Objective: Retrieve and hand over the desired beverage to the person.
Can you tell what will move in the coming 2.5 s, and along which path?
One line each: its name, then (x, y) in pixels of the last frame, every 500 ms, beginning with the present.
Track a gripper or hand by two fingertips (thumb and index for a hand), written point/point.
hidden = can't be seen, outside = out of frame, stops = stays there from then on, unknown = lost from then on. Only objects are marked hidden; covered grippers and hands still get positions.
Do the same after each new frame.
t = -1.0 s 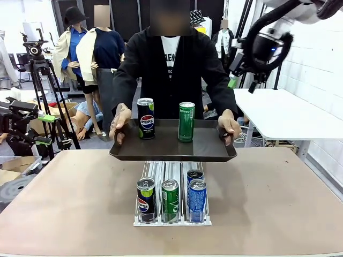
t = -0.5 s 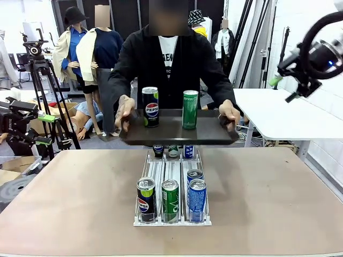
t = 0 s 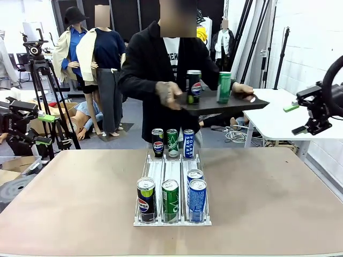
dark serving tray: (221, 103) (242, 96) (260, 94) (272, 100) (278, 104) (279, 104)
black Pepsi can: (193, 87) (227, 84) (254, 86) (271, 95) (278, 99) (279, 100)
green soda can: (224, 87) (243, 83) (258, 84) (267, 92) (274, 95) (275, 96)
hand on the left: (181, 93)/(179, 108) (225, 89)/(224, 101) (260, 91)/(258, 100) (279, 101)/(278, 109) (287, 105)/(287, 113) (282, 106)/(282, 113)
hand on the right: (252, 92)/(251, 100) (246, 84)/(248, 90) (243, 79)/(246, 84) outside outside (262, 92)/(259, 95)
robot's right gripper: (293, 133)/(286, 111) (307, 134)/(308, 108) (305, 139)/(307, 113) stops

